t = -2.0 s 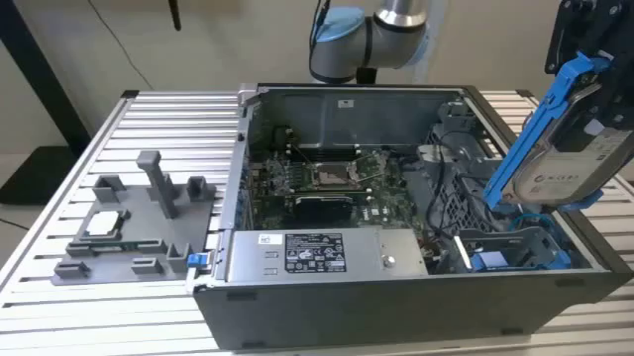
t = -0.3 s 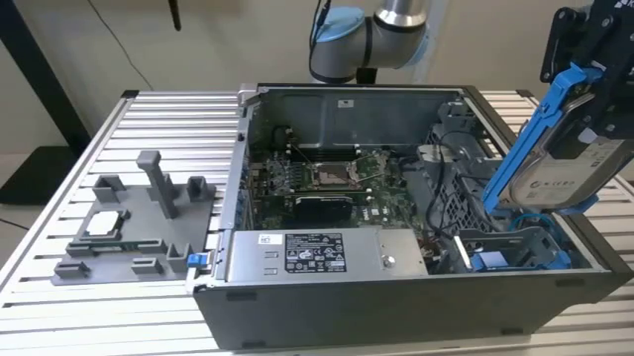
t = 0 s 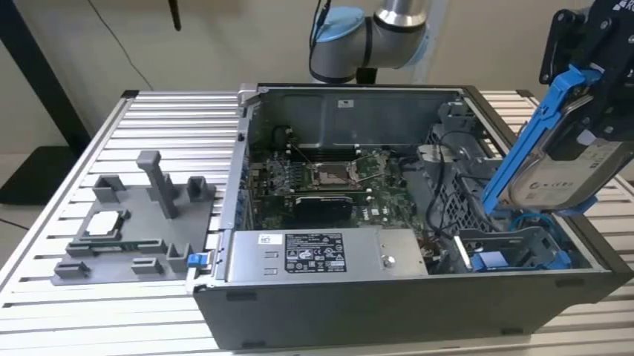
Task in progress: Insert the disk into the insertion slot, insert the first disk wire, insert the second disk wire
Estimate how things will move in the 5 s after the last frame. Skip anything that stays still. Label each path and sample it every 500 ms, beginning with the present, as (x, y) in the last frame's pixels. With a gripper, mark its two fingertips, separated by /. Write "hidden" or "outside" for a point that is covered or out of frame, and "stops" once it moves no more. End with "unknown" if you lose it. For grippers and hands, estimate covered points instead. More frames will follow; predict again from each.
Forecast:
hard disk in blue caddy: (574, 149) (571, 151) (571, 152) (571, 152) (569, 155) (567, 158) (565, 161) (564, 164) (562, 167) (560, 169) (558, 173)
gripper: (552, 149)/(552, 149) (551, 151)/(551, 151) (550, 152)/(550, 152) (550, 153)/(550, 153) (548, 154)/(548, 154) (546, 157)/(546, 157) (544, 161)/(544, 161) (542, 164)/(542, 164) (540, 166)/(540, 166) (538, 169)/(538, 169) (536, 172)/(536, 172)

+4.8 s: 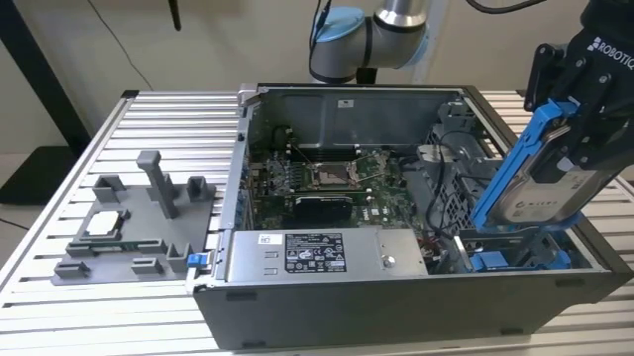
hard disk in blue caddy: (559, 171) (556, 175) (554, 179) (551, 183) (549, 187) (546, 190) (544, 194) (541, 198) (538, 203) (534, 209) (530, 214)
gripper: (537, 171)/(537, 171) (534, 175)/(534, 175) (532, 178)/(532, 178) (528, 182)/(528, 182) (526, 187)/(526, 187) (524, 190)/(524, 190) (522, 194)/(522, 194) (519, 198)/(519, 198) (515, 203)/(515, 203) (511, 209)/(511, 209) (507, 215)/(507, 215)

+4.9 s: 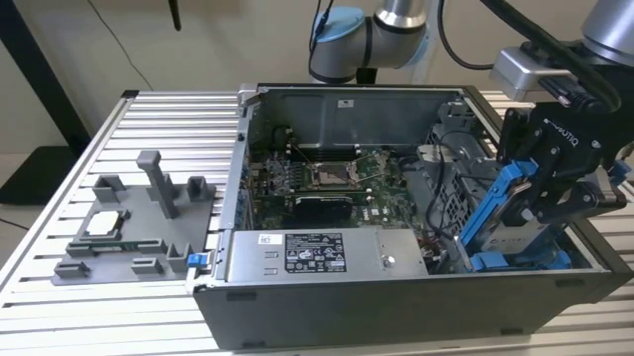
hard disk in blue caddy: (530, 214) (530, 214) (528, 216) (524, 221) (520, 227) (515, 234) (506, 246) (497, 259) (493, 264) stops
gripper: (508, 214)/(508, 214) (507, 216)/(507, 216) (507, 216)/(507, 216) (506, 216)/(506, 216) (506, 216)/(506, 216) (494, 180)/(535, 242) (494, 180)/(535, 242) (493, 180)/(535, 242) (494, 179)/(535, 241) (495, 176)/(538, 237) (499, 169)/(543, 231)

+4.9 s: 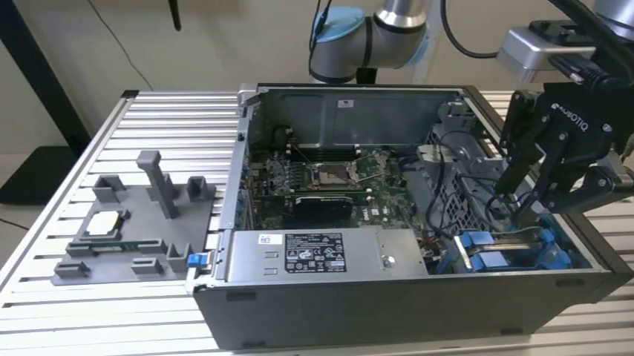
gripper: (498, 171)/(542, 232) (502, 163)/(547, 224) (501, 160)/(546, 221) (501, 157)/(544, 217) (500, 156)/(543, 216) (500, 156)/(543, 216) (500, 155)/(543, 215) (500, 156)/(542, 214) (496, 153)/(535, 210) stops

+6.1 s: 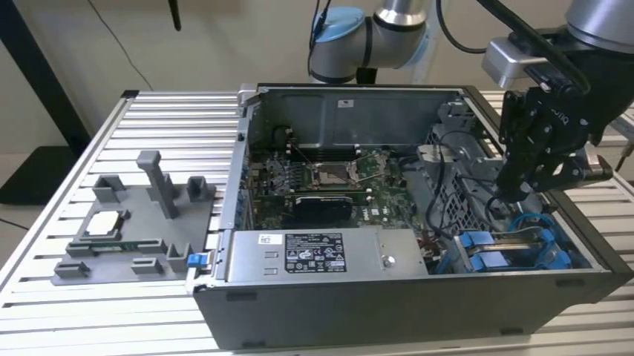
gripper: (496, 157)/(535, 213) (496, 157)/(534, 212) (494, 157)/(532, 213) (493, 156)/(531, 212) (493, 156)/(529, 212) (504, 189)/(504, 189) (503, 189)/(503, 189) (503, 189)/(503, 189) (504, 190)/(504, 190) (509, 191)/(509, 191) (513, 193)/(513, 193)

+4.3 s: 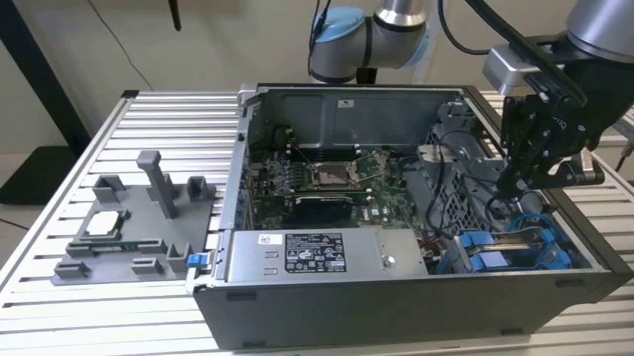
black disk cable: (483, 181) (486, 181) (488, 181) (489, 182) (491, 182) (493, 183) stops
gripper: (507, 190)/(507, 190) (512, 192)/(512, 192) (515, 195)/(515, 195) (516, 198)/(516, 198) (518, 201)/(518, 201) (521, 205)/(521, 205) (523, 207)/(523, 207) (525, 209)/(525, 209) stops

